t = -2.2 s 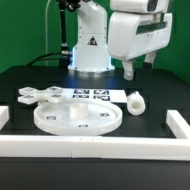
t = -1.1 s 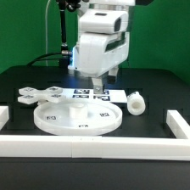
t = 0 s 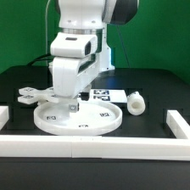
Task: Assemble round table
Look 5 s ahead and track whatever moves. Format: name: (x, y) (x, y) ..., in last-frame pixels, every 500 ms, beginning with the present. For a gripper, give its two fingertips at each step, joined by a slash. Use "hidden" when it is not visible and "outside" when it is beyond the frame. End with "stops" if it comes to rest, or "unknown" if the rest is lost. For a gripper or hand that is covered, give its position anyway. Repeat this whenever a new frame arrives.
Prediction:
white round tabletop: (78, 117) (78, 117) (78, 117) (79, 118) (86, 121) (104, 123) (121, 126) (124, 125) stops
white cylindrical table leg: (136, 103) (136, 103) (136, 103) (136, 103) (136, 103) (140, 102) stops
gripper: (74, 111)/(83, 101) (72, 116)/(81, 106) (73, 116)/(80, 108) (73, 115)/(79, 109) (81, 118)/(86, 111) (101, 122)/(104, 115) (118, 125)/(119, 118) (123, 125)/(124, 118) (123, 125)/(124, 117) (116, 95)/(124, 88) (136, 86)/(149, 83)

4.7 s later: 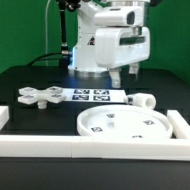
white round tabletop: (125, 125) (125, 125) (125, 125) (125, 125) (125, 125) (125, 125) (125, 125) (125, 125) (124, 124) (123, 123) (122, 123)
white cylindrical table leg: (141, 102) (141, 102) (141, 102) (141, 102) (141, 102) (141, 102) (141, 102) (141, 102) (140, 99) (140, 96) (138, 90)
gripper: (120, 86)/(132, 82) (136, 87)/(148, 84) (129, 86)/(146, 84) (131, 87)/(149, 84) (132, 90)/(151, 86) (131, 89)/(151, 87) (131, 91)/(151, 89) (131, 100)/(152, 98) (132, 105)/(152, 102) (136, 104)/(148, 103) (137, 95)/(150, 92)

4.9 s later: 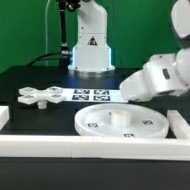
white cylindrical table leg: (140, 94) (134, 76) (131, 82) (134, 80) (132, 81) (131, 82) (129, 86) (126, 91) (123, 95) (123, 97) (122, 98)
gripper: (136, 100)/(149, 98) (131, 82)/(144, 78) (127, 81)/(142, 79) (130, 79)/(145, 76) (129, 72)/(146, 70) (126, 74)/(143, 73) (124, 75)/(141, 75) (118, 82)/(136, 81) (117, 87)/(134, 87) (119, 91)/(136, 90) (114, 91)/(140, 90)

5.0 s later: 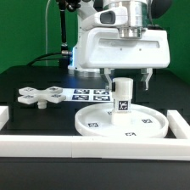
gripper: (114, 91)/(140, 90) (111, 82)/(138, 82) (111, 86)/(138, 84) (108, 89)/(134, 86) (116, 90)/(132, 88) (115, 89)/(133, 88) (115, 89)/(134, 89) (116, 88)/(133, 90) (121, 88)/(131, 90) (128, 88)/(126, 91) (130, 87)/(122, 93)

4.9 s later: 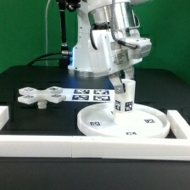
gripper: (129, 88)/(122, 92) (130, 85)/(131, 92) (124, 86)/(138, 90) (117, 87)/(145, 88) (112, 90)/(144, 87) (118, 90)/(147, 87) (120, 93)/(142, 87) (127, 94)/(136, 88) (129, 95)/(130, 89) (131, 97)/(123, 89) (129, 96)/(119, 90)

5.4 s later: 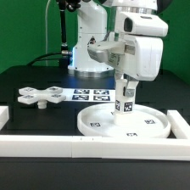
gripper: (127, 95)/(120, 91) (125, 96)/(126, 91) (120, 94)/(131, 91) (116, 94)/(132, 92) (116, 93)/(135, 94) (118, 92)/(135, 95) (121, 92)/(134, 96) (128, 91)/(129, 97) (131, 91)/(127, 96) (137, 85)/(139, 94) (137, 84)/(147, 91)

